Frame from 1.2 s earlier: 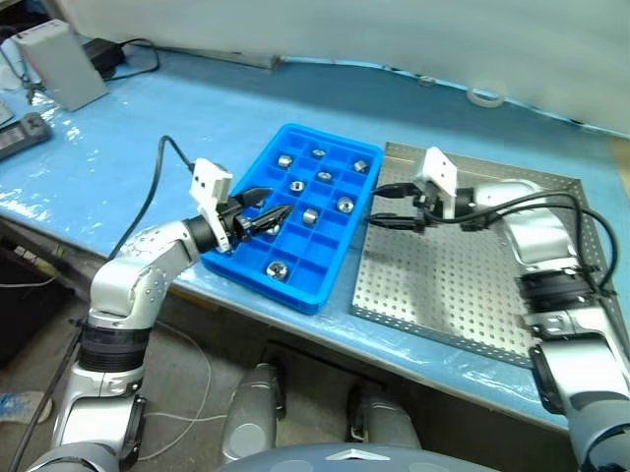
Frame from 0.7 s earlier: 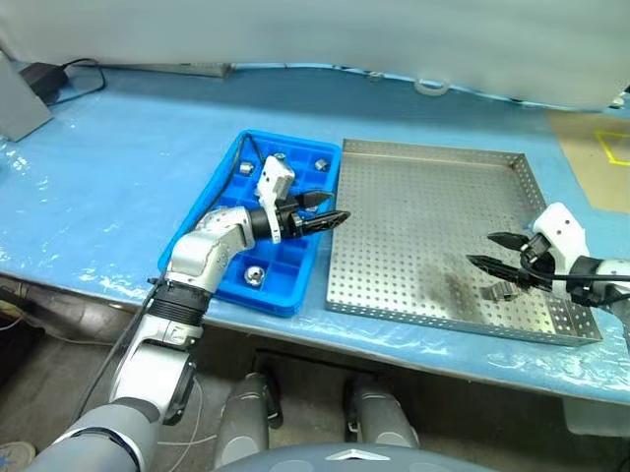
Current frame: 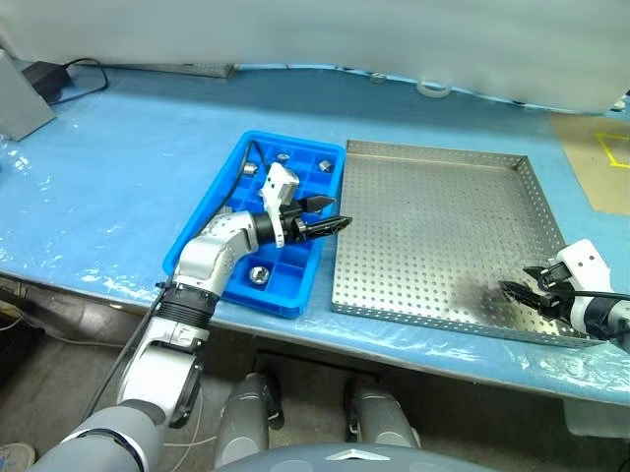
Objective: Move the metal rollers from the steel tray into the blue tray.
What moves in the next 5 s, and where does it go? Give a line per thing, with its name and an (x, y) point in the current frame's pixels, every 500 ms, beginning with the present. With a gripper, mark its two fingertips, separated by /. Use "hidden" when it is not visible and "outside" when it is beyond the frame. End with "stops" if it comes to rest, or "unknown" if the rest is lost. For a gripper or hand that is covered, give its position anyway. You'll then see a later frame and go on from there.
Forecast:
metal roller: (506, 294) (506, 294) (451, 275) (383, 252) (325, 241) (323, 245) (322, 250) (304, 249) (305, 248) (310, 248) (317, 247)
left gripper: (352, 218)/(336, 199) (348, 217)/(329, 199) (323, 220)/(303, 201) (293, 223)/(272, 205) (270, 225)/(246, 208) (289, 205)/(267, 188) (309, 184)/(288, 168) (353, 178)/(333, 161) (351, 174)/(329, 160) (340, 162)/(312, 154) (326, 149)/(297, 141)
right gripper: (498, 283)/(523, 269) (492, 289)/(512, 278) (436, 274)/(449, 261) (365, 256)/(373, 240) (307, 250)/(309, 231) (338, 217)/(351, 198) (368, 184)/(393, 165) (424, 189)/(450, 187) (424, 191)/(453, 189) (431, 185)/(462, 183) (433, 173)/(480, 175)

